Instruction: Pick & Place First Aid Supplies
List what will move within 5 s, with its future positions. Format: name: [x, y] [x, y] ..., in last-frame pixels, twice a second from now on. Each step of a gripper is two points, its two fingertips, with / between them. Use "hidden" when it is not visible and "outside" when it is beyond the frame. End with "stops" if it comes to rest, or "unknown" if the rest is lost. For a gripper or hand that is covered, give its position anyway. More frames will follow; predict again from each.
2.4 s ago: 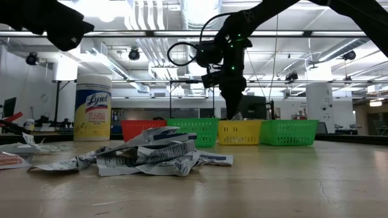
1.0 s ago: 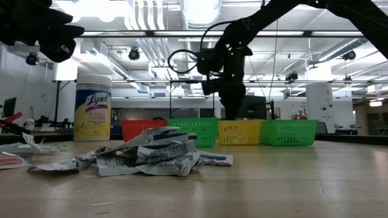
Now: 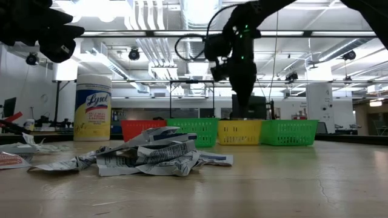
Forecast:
robot's left gripper: [81, 35]/[72, 26] [80, 50]/[71, 41] [80, 50]/[71, 41] [80, 50]/[71, 41] [80, 50]/[71, 41] [80, 50]/[71, 41] [77, 48]/[67, 39] stops
robot's right gripper: [241, 111]/[241, 112] [236, 76]/[235, 78] [237, 59]/[235, 63] [218, 27]/[218, 33] [208, 3]/[210, 16] [200, 38]/[205, 54] [204, 93]/[209, 106] [215, 112]/[219, 124] [201, 112]/[206, 125] [193, 106]/[201, 122] [185, 111]/[194, 127]

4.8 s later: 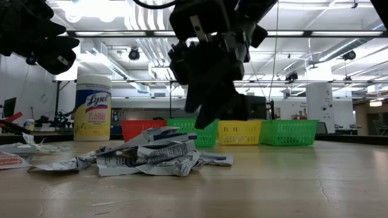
white and blue wipe packet: [155, 136] [155, 135] [155, 135] [155, 134] [155, 134] [155, 134] [155, 134] [155, 134] [155, 132] [155, 133] [179, 127]
robot's right gripper: [189, 111]/[197, 125] [183, 113]/[192, 128] [173, 113]/[182, 128] [172, 112]/[181, 127] [173, 114]/[185, 130] [169, 115]/[182, 132] [165, 115]/[178, 132] [164, 119]/[176, 133] [172, 131]/[177, 136] [177, 135]/[177, 135] [179, 113]/[179, 113]

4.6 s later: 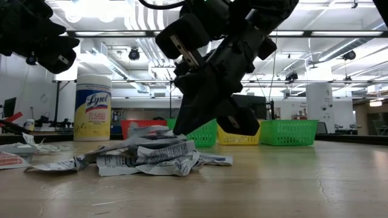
white and blue wipe packet: [155, 133] [185, 125] [206, 113] [213, 89] [219, 76] [235, 135] [236, 144] stops
robot's right gripper: [176, 133]/[176, 133] [186, 108]/[186, 108] [221, 104]/[221, 104] [215, 71]/[215, 71] [225, 49]/[225, 49] [233, 57]/[233, 57] [239, 68]/[239, 68] [235, 95]/[235, 95] [233, 126]/[233, 126] [233, 136]/[233, 136] [237, 146]/[237, 146]

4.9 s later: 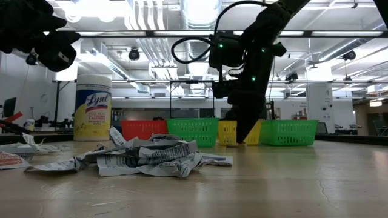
white and blue wipe packet: [236, 144] [244, 146] [249, 148] [249, 148] [249, 148] [247, 147] [246, 146] [244, 139] [241, 109] [238, 78] [229, 48]
robot's right gripper: [238, 144]/[238, 144] [247, 148]/[247, 148] [254, 119]/[254, 119] [260, 116]/[258, 119] [259, 128]/[253, 129] [258, 145]/[253, 144] [255, 153]/[252, 150] [255, 157]/[255, 156] [255, 152]/[255, 152] [255, 105]/[255, 105] [234, 29]/[234, 29]

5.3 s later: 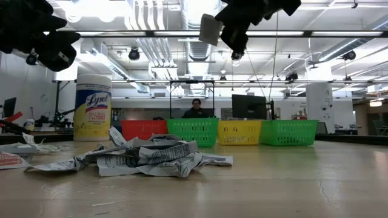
white and blue wipe packet: [210, 30] [213, 53] [223, 71] [232, 84] [234, 104] [236, 120] [237, 127] hidden hidden hidden hidden
robot's left gripper: [76, 41]/[65, 31] [76, 41]/[65, 31] [76, 41]/[66, 31] [80, 44]/[71, 34] [80, 44]/[72, 34] [83, 45]/[75, 36] stops
robot's right gripper: [215, 19]/[215, 19] [209, 48]/[209, 48] [226, 73]/[226, 73] [236, 82]/[236, 82] [238, 106]/[238, 106] [239, 120]/[239, 120] [241, 130]/[241, 130] [241, 130]/[241, 130] [234, 114]/[231, 112] [203, 58]/[201, 60] [175, 5]/[174, 11]

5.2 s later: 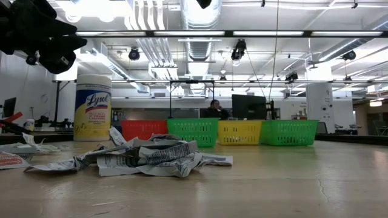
robot's right gripper: outside outside outside [184, 42]/[182, 56] [167, 101]/[164, 104] [171, 130]/[168, 129] [171, 138]/[168, 135] [171, 140]/[169, 138] [170, 139]/[168, 137] [166, 139]/[164, 135] [159, 136]/[156, 132]

